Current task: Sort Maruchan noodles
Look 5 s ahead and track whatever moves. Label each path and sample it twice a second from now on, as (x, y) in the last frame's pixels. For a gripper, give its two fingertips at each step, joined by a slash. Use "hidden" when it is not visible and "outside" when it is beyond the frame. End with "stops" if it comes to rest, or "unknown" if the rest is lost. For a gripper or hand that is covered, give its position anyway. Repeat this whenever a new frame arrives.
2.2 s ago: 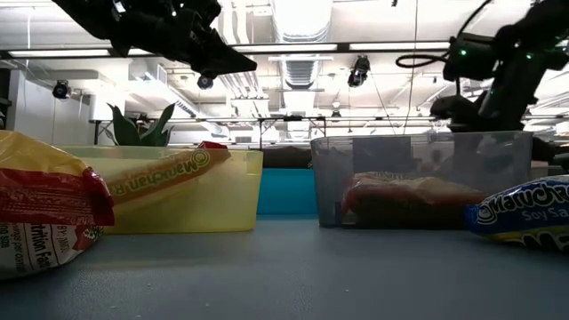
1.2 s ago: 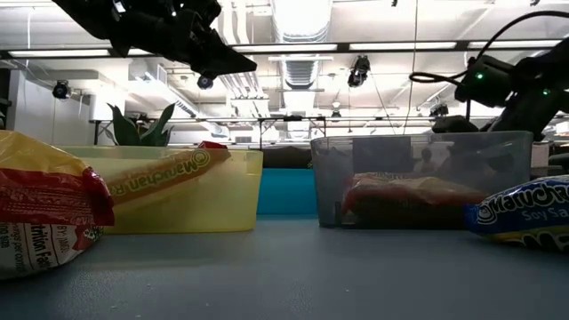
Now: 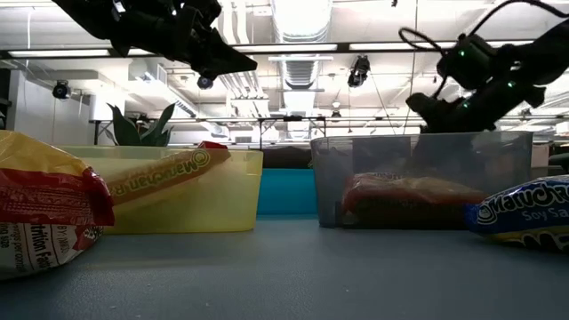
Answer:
blue soy sauce noodle packet: hidden (387, 159) (383, 157) (383, 158) (383, 158) (383, 159) (385, 151) (354, 105) (316, 94) (276, 94) (277, 90)
robot's left gripper: (254, 67)/(254, 67) (256, 67)/(256, 67) (290, 81)/(290, 78) (329, 114)/(335, 111) (357, 142)/(363, 138) (359, 154)/(363, 152) (362, 137)/(363, 137) (340, 86)/(340, 86) (274, 80)/(274, 80) (263, 74)/(263, 74) (265, 66)/(265, 66)
robot's right gripper: (397, 173)/(397, 173) (381, 145)/(381, 145) (374, 145)/(374, 145) (374, 149)/(374, 149) (374, 150)/(374, 150) (374, 151)/(374, 151) (372, 135)/(376, 139) (367, 54)/(372, 67) (353, 66)/(358, 79) (318, 88)/(320, 100) (294, 84)/(296, 95)

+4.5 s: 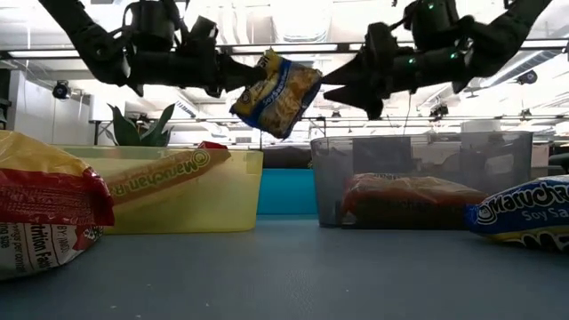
blue soy sauce noodle packet: (276, 94) (277, 90) (278, 86) (280, 86) (290, 100) (300, 115) (308, 129) (308, 145) (308, 151) (310, 153) (312, 157)
robot's left gripper: (263, 74)/(263, 74) (265, 66)/(265, 66) (265, 66)/(265, 66) (253, 58)/(255, 53) (223, 70)/(229, 70) (231, 84)/(235, 84) (231, 86)/(235, 86) (232, 90)/(236, 90) (232, 90)/(236, 90) (232, 90)/(236, 90) (236, 98)/(239, 98)
robot's right gripper: (318, 88)/(320, 100) (294, 84)/(296, 95) (289, 78)/(290, 82) (290, 80)/(290, 82) (296, 109)/(298, 111) (307, 92)/(310, 94) (303, 127)/(306, 128) (301, 142)/(303, 143) (302, 146)/(305, 146) (304, 148)/(307, 148) (307, 150)/(310, 151)

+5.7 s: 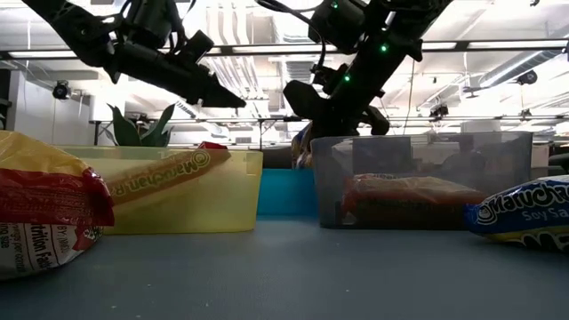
robot's left gripper: (240, 103)/(243, 105) (240, 103)/(243, 105) (240, 103)/(243, 105) (240, 103)/(243, 105) (240, 104)/(243, 105) (239, 107)/(242, 108) (201, 150)/(205, 154) (195, 177)/(191, 184) (194, 199)/(191, 209) (189, 199)/(188, 200) (200, 154)/(200, 154)
robot's right gripper: (306, 154)/(310, 154) (305, 153)/(313, 155) (305, 152)/(316, 154) (308, 150)/(318, 151) (309, 139)/(319, 141) (338, 126)/(346, 124) (360, 108)/(368, 104) (359, 101)/(368, 97) (365, 111)/(373, 107) (358, 108)/(367, 104) (287, 78)/(294, 80)

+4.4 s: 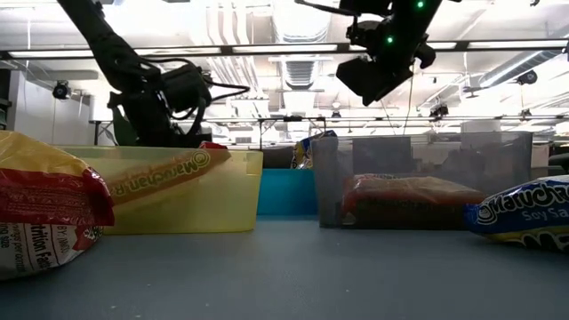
robot's left gripper: (189, 199)/(188, 203) (196, 167)/(196, 167) (202, 129)/(202, 129) (201, 132)/(201, 132) (198, 135)/(198, 135) (178, 160)/(178, 160) (169, 166)/(169, 166) (154, 203)/(154, 203) (166, 212)/(166, 212) (171, 207)/(171, 207) (173, 153)/(173, 153)
robot's right gripper: (362, 110)/(370, 107) (305, 88)/(313, 88) (249, 88)/(255, 89) (230, 124)/(234, 123) (211, 149)/(221, 147) (200, 129)/(217, 141) (193, 150)/(210, 163) (192, 163)/(209, 175) (188, 161)/(204, 173) (191, 163)/(197, 168) (192, 134)/(195, 137)

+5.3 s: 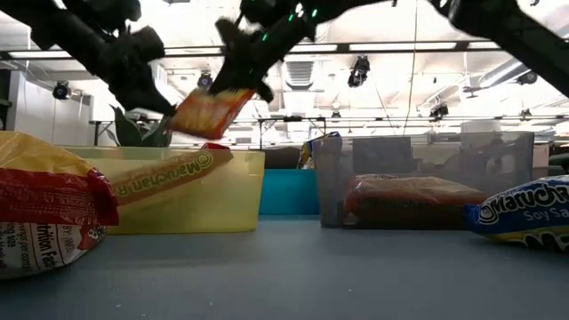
orange chicken noodle packet: (209, 113) (253, 64) (358, 54) (430, 90) (416, 128) (400, 136) (397, 143) (378, 148) (353, 158) (339, 160) (336, 160)
translucent gray plastic bin: (424, 180) (424, 180) (424, 180) (424, 180) (424, 180) (424, 180) (435, 181) (430, 181) (423, 181) (414, 181) (412, 180)
orange Maruchan noodle packet: (418, 201) (418, 201) (418, 201) (418, 201) (418, 201) (424, 201) (440, 201) (437, 202) (431, 202) (427, 202) (427, 202)
robot's left gripper: (173, 114)/(173, 114) (181, 104)/(181, 104) (185, 103)/(185, 103) (191, 95)/(191, 95) (196, 95)/(196, 95) (197, 102)/(197, 102) (198, 102)/(198, 102) (198, 102)/(198, 102) (200, 99)/(200, 99) (203, 93)/(203, 93) (205, 90)/(205, 90)
robot's right gripper: (212, 94)/(215, 98) (255, 45)/(258, 51) (343, 40)/(344, 49) (413, 73)/(415, 79) (398, 118)/(398, 121) (373, 110)/(368, 111) (389, 113)/(379, 112) (370, 104)/(359, 101) (358, 137)/(346, 134) (341, 129)/(324, 124) (348, 106)/(328, 98)

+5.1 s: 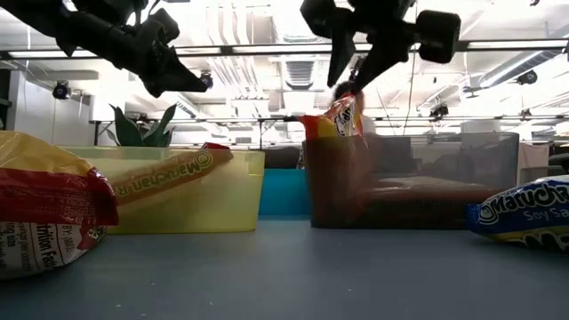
orange Maruchan noodle packet: (427, 202) (437, 197) (445, 197) stops
robot's left gripper: (205, 90)/(205, 90) (206, 90)/(206, 90) (207, 96)/(207, 96) (208, 96)/(208, 96) (208, 96)/(208, 96) (208, 96)/(208, 96) (207, 97)/(207, 97) (208, 97)/(208, 97) (209, 94)/(209, 94) (164, 105)/(164, 105) (132, 137)/(132, 137)
robot's right gripper: (345, 103)/(327, 97) (332, 146)/(331, 145) (324, 133)/(324, 133) (325, 119)/(325, 119) (326, 98)/(326, 98) (336, 52)/(336, 52) (334, 55)/(334, 55) (355, 63)/(355, 63) (365, 44)/(365, 44) (389, 14)/(390, 14) (389, 9)/(389, 9)

